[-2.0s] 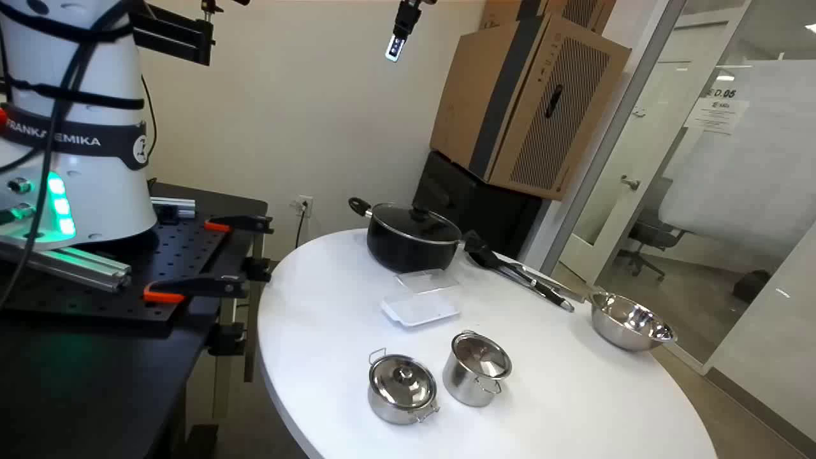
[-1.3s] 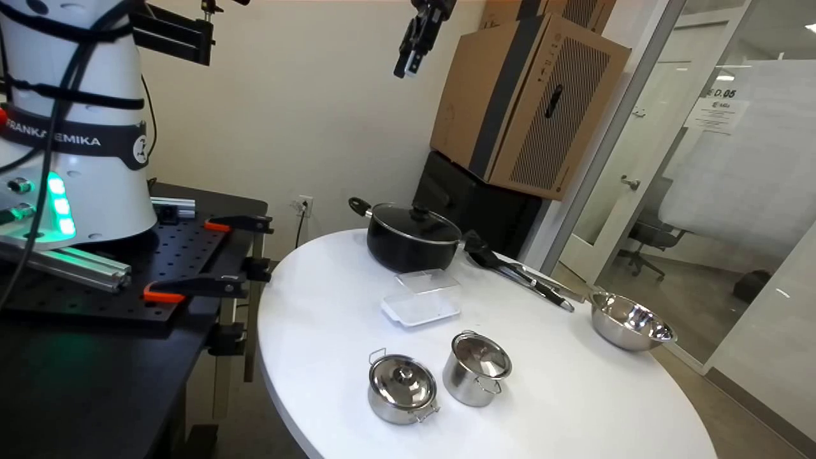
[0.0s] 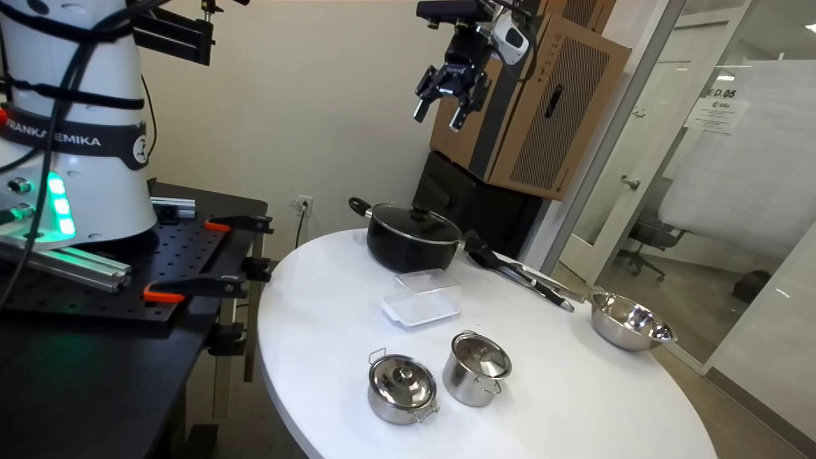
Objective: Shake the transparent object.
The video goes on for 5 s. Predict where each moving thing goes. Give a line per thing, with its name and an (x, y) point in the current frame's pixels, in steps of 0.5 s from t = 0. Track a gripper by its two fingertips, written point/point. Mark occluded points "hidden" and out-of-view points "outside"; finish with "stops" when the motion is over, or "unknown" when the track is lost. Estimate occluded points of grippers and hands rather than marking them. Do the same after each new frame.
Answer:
gripper: (453, 131)/(420, 123) (469, 166)/(432, 154) (460, 215)/(424, 198) (441, 263)/(408, 245) (441, 271)/(411, 254) (439, 273)/(409, 256) (438, 282)/(409, 264) (443, 284)/(413, 266) (446, 291)/(415, 273) stops

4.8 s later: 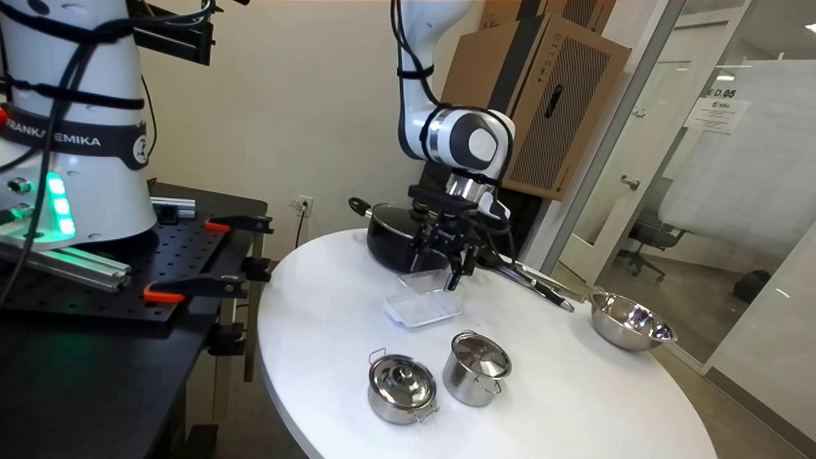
transparent plastic container: (423, 298) (423, 298) (424, 298) (427, 298) (431, 295) (436, 283) (431, 286) (431, 295) (423, 299) (413, 285) (424, 280)
gripper: (447, 291)/(416, 273) (444, 294)/(414, 276) (442, 299)/(412, 280) (444, 300)/(416, 284) (448, 298)/(419, 281) (459, 282)/(429, 266) (448, 284)/(418, 268) (446, 296)/(418, 280) (440, 299)/(414, 283) (430, 291)/(401, 270) (450, 282)/(418, 260)

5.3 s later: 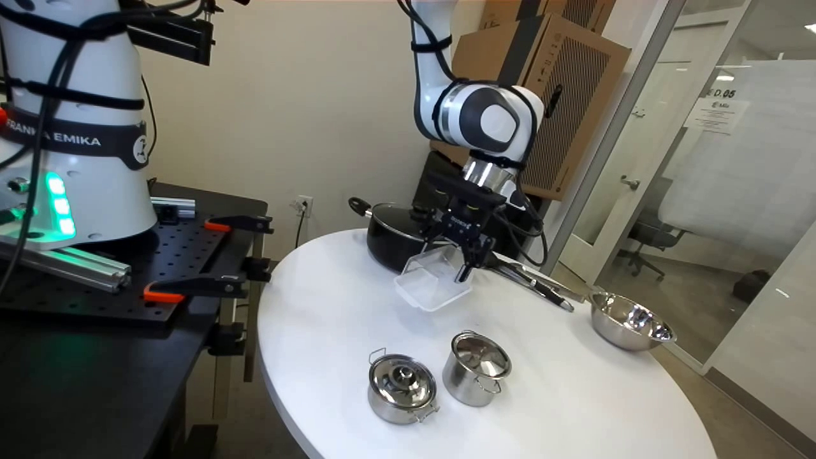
transparent plastic container: (433, 279) (439, 285) (413, 293) stops
gripper: (456, 283)/(424, 263) (462, 285)/(430, 272) (435, 293)/(404, 277) (436, 295)/(405, 277) (442, 292)/(412, 276) (431, 299)/(405, 280) (435, 301)/(406, 280) (444, 284)/(413, 265) (453, 269)/(420, 252) stops

